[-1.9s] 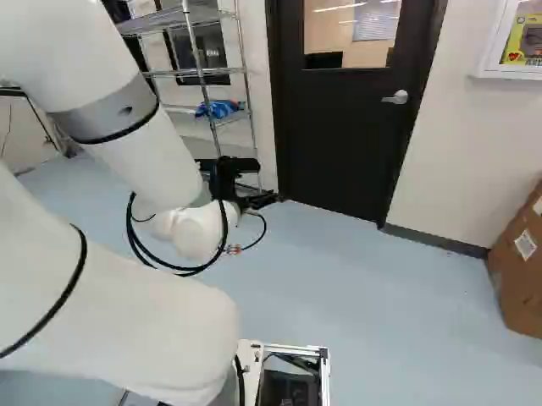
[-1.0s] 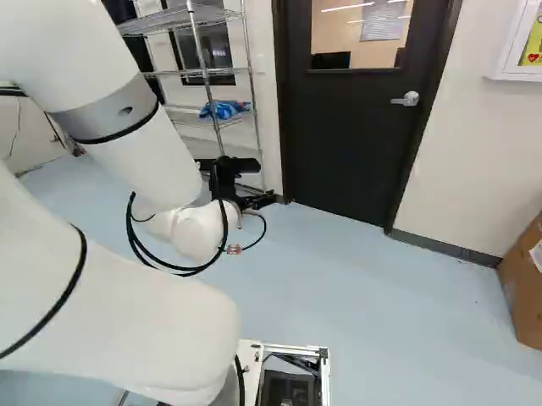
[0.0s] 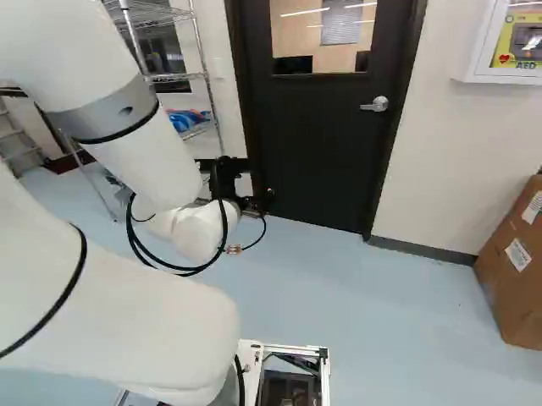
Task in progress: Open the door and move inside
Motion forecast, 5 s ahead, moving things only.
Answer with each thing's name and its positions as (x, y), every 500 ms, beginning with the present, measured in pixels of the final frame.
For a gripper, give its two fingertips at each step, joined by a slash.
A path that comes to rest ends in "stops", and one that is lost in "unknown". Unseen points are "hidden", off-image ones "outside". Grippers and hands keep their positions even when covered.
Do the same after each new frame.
dark door with window and lever handle: (320, 109) (286, 111) (252, 113) (232, 115) (224, 119) (208, 123) (199, 126) (193, 130) stops
black two-finger gripper: (236, 189)/(274, 194) (236, 189)/(274, 194) (236, 189)/(274, 194) (236, 189)/(274, 194) (236, 189)/(274, 194) (236, 189)/(274, 194) (236, 189)/(274, 194) (236, 189)/(274, 194) (238, 181)/(276, 185) (241, 171)/(277, 175) (243, 161)/(279, 164)

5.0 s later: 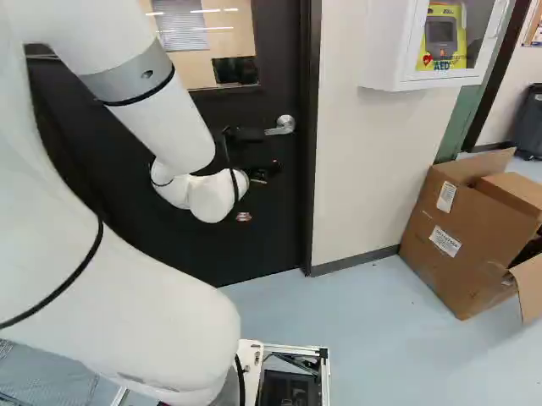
black two-finger gripper: (243, 161)/(279, 164) (246, 147)/(279, 150) (248, 133)/(280, 134) (250, 120)/(280, 121) (252, 111)/(280, 112) (253, 110)/(281, 111) (254, 118)/(281, 118) (255, 127)/(282, 127) (256, 136)/(283, 137) (256, 145)/(284, 146) (257, 152)/(284, 153)

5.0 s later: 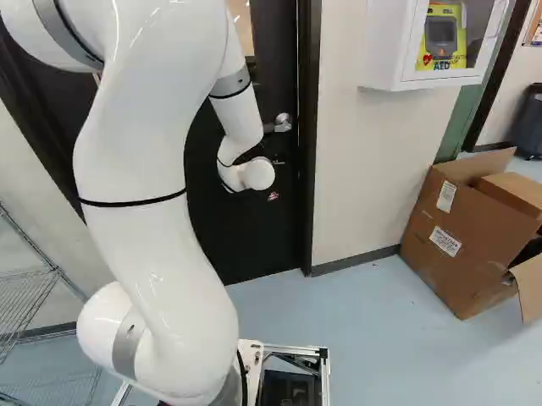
dark door with window and lever handle: (191, 129) (191, 129) (191, 129) (191, 129) (190, 129) (188, 128) (185, 126) (183, 124) (180, 124) stops
black two-finger gripper: (257, 152)/(284, 153) (258, 155)/(285, 156) (259, 154)/(285, 155) (261, 151)/(285, 152) (262, 150)/(285, 151) (260, 147)/(283, 148) (257, 146)/(279, 147) (255, 145)/(276, 146) stops

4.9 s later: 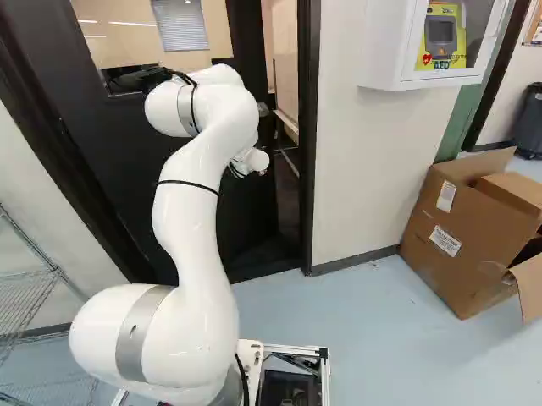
dark door with window and lever handle: (179, 123) (179, 123) (179, 123) (179, 123) (179, 123) (179, 123) (179, 123) (179, 123) (179, 123) (179, 123) (191, 124)
black two-finger gripper: (252, 145)/(273, 146) (252, 145)/(274, 146) (252, 146)/(275, 147) (252, 148)/(277, 150) (253, 151)/(279, 153) (254, 156)/(282, 158) (255, 161)/(285, 164) (257, 169)/(289, 173) (256, 175)/(290, 179) stops

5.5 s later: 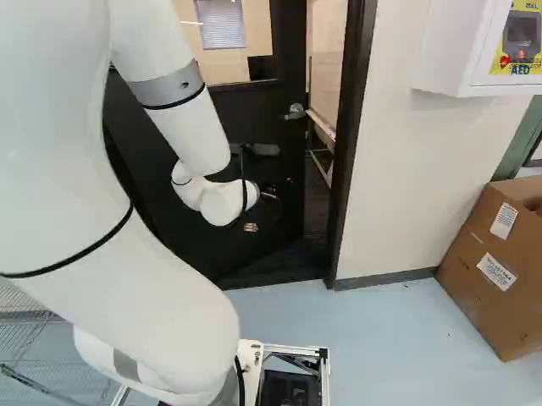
dark door with window and lever handle: (204, 126) (206, 129) (208, 132) (211, 135) stops

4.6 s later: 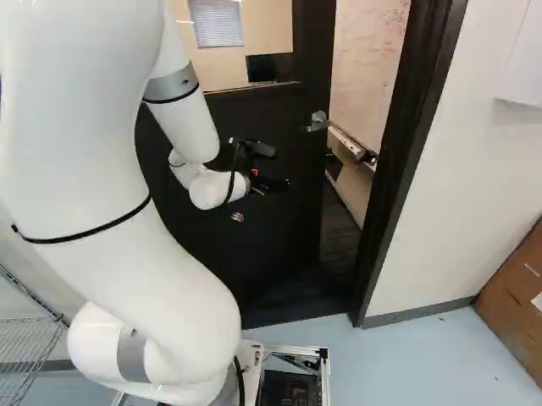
dark door with window and lever handle: (213, 140) (210, 139) (207, 138) (203, 137) (198, 136) (192, 135) (186, 133) (181, 133) (175, 132) (168, 131) (160, 130)
black two-finger gripper: (255, 172)/(288, 182) (249, 170)/(282, 180) (244, 169)/(276, 178) (238, 167)/(269, 177) (232, 166)/(263, 174) (227, 164)/(257, 172) (221, 162)/(250, 169) (216, 161)/(244, 167) (210, 160)/(237, 165) (204, 159)/(230, 162) (198, 157)/(223, 160)

